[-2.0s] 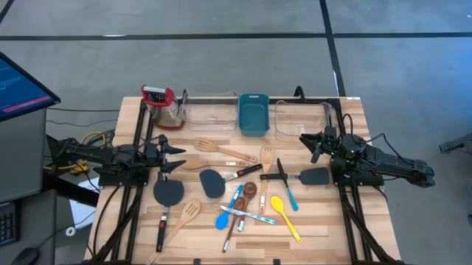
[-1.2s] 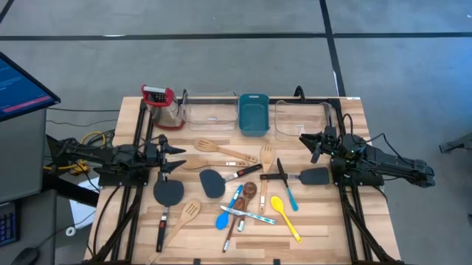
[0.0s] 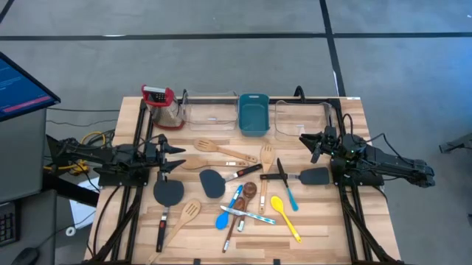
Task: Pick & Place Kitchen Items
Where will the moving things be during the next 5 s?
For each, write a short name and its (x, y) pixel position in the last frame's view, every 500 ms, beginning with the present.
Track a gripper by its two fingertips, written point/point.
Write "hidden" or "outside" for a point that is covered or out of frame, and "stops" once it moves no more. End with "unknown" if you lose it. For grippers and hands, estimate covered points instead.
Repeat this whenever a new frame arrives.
robot's right gripper: (299, 137)/(301, 134) (299, 138)/(301, 135) (299, 138)/(300, 135) (295, 141)/(295, 138) (288, 143)/(289, 139) (276, 147)/(277, 142) (256, 150)/(257, 145) (246, 151)/(246, 146) (249, 171)/(248, 167) (251, 174)/(251, 170) (249, 171)/(248, 164)

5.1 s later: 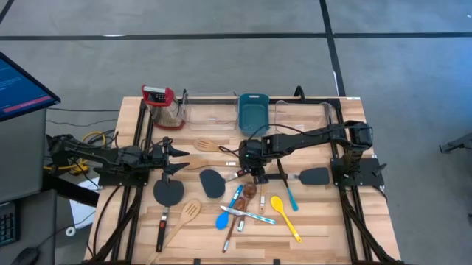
black wide spatula with red-marked handle: (228, 180) (228, 180) (228, 178) (228, 176) (228, 173) (233, 156) (252, 118) (274, 101) (293, 100) (293, 102) (292, 104)
robot's right gripper: (249, 173)/(248, 165) (251, 175)/(249, 168) (251, 173)/(250, 169) (251, 173)/(250, 169) (251, 174)/(250, 169) (258, 156)/(258, 152) (273, 124)/(275, 119) (296, 120)/(298, 116) (310, 120)/(313, 117) stops

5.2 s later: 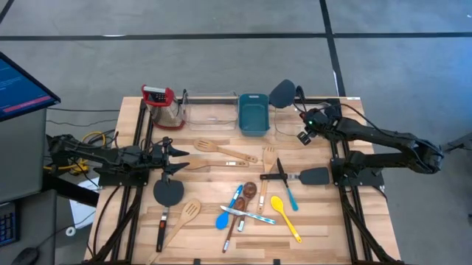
black wide spatula with red-marked handle: (292, 105) (293, 110) (294, 114) stops
robot's right gripper: (308, 124)/(311, 121) (308, 128)/(310, 126) (306, 129)/(312, 123) (297, 121)/(302, 116) (277, 130)/(279, 126) (260, 145)/(260, 143) (261, 150)/(261, 150) (261, 150)/(261, 150) (261, 150)/(261, 150) (266, 140)/(266, 140) (279, 150)/(279, 150)

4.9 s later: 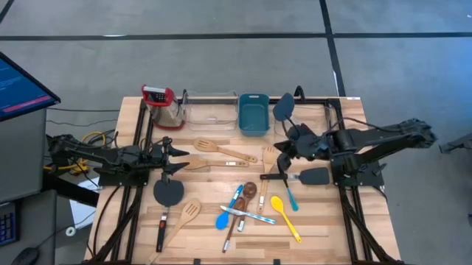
robot's right gripper: (275, 146)/(275, 146) (288, 163)/(288, 163) (290, 181)/(290, 181) (290, 188)/(290, 188) (290, 185)/(290, 185) (287, 182)/(289, 181) (287, 184)/(295, 179) (285, 188)/(292, 184) stops

